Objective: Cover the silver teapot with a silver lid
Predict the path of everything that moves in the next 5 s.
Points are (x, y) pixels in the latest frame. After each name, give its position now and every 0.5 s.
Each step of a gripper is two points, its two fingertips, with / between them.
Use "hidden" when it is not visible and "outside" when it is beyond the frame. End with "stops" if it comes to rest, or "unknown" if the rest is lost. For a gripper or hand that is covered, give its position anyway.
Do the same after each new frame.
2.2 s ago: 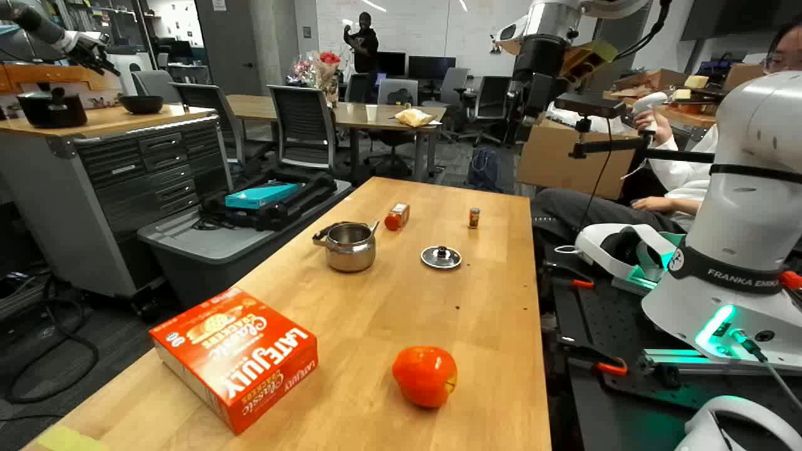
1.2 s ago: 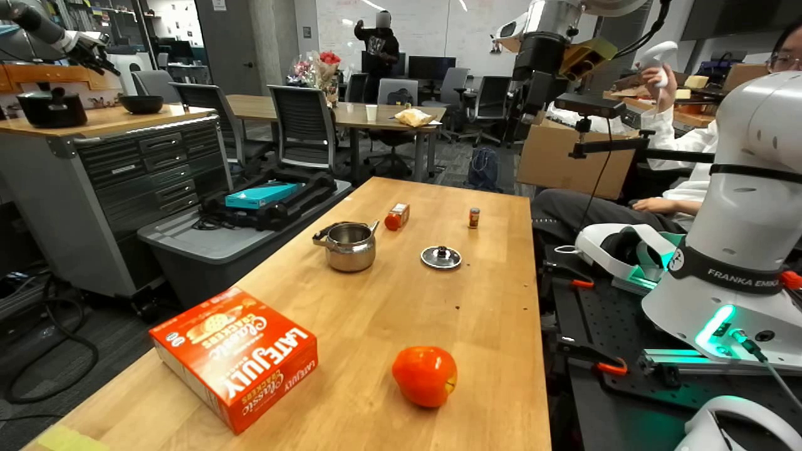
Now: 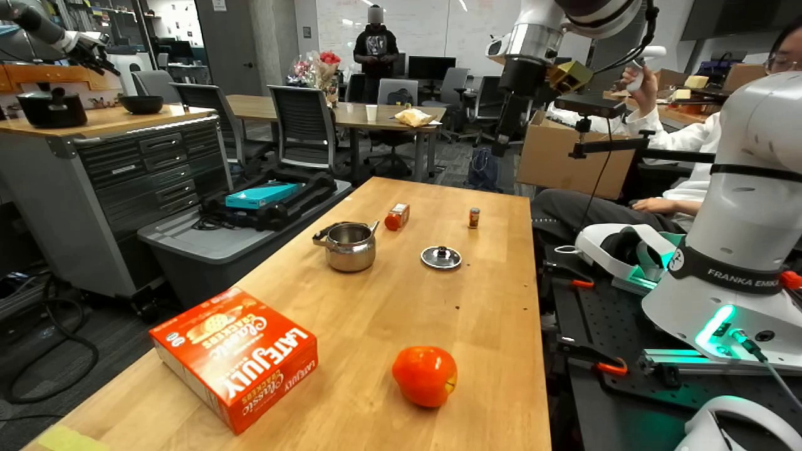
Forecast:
gripper: (495, 154)/(498, 156) (487, 175)/(487, 182) (483, 193)/(483, 204) (474, 199)/(475, 211) (459, 202)/(458, 215) (450, 217)/(448, 231) (450, 224)/(447, 238) (449, 232)/(446, 246) (445, 238)/(442, 252) (443, 245)/(441, 258) (439, 250)/(439, 255)

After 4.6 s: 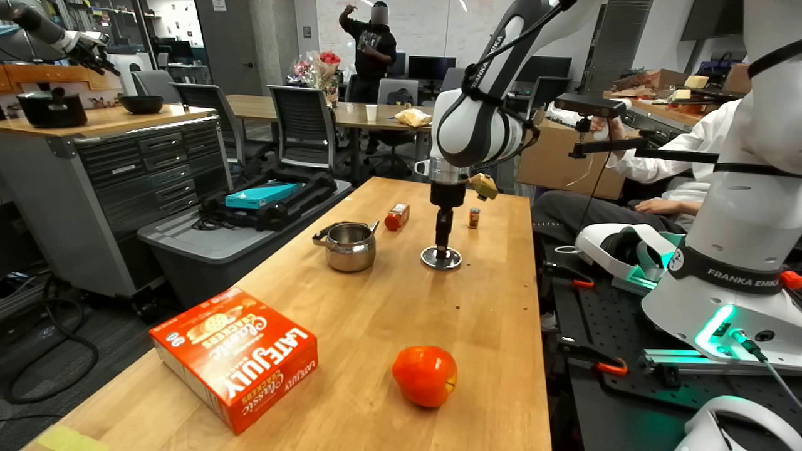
silver lid with black knob: (441, 257) (439, 258) (437, 254) (435, 243) (432, 225) (421, 220) (397, 212) (374, 214) (356, 224) (348, 229) (354, 230)
gripper: (443, 247)/(441, 258) (439, 250)/(438, 255) (439, 250)/(438, 255) (436, 234)/(435, 239) (434, 217)/(433, 222) (423, 213)/(422, 217) (401, 202)/(399, 205) (376, 206)/(373, 209) (358, 217)/(355, 220) (350, 220)/(346, 223) (358, 221)/(354, 225)

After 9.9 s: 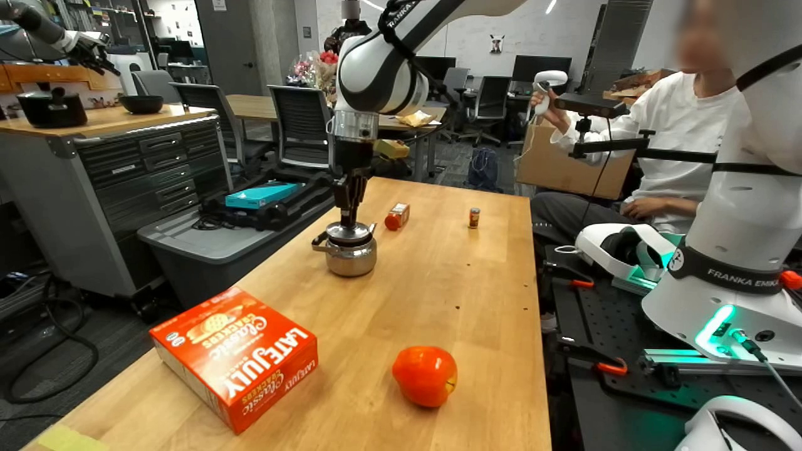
gripper: (351, 223)/(347, 226) (352, 225)/(348, 228) (353, 226)/(349, 229) (355, 229)/(352, 233) (355, 235)/(353, 240) (360, 233)/(356, 245) (366, 208)/(362, 220) (388, 193)/(386, 204) (410, 180)/(406, 192) (428, 166)/(422, 179) (451, 150)/(443, 162)

